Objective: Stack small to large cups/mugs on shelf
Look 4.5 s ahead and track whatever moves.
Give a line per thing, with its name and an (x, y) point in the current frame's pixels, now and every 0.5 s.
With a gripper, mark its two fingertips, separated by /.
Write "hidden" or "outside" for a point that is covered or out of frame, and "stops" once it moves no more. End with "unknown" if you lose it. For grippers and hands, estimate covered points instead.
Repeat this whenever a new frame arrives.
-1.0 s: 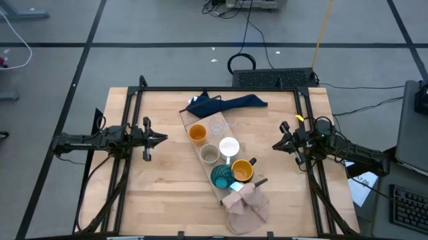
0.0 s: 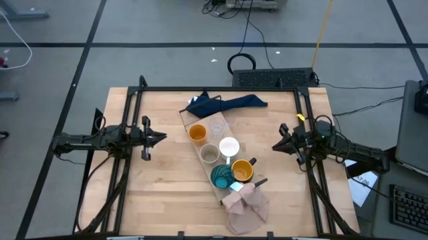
robot's right gripper: (271, 150)/(271, 150) (267, 140)/(267, 140) stops

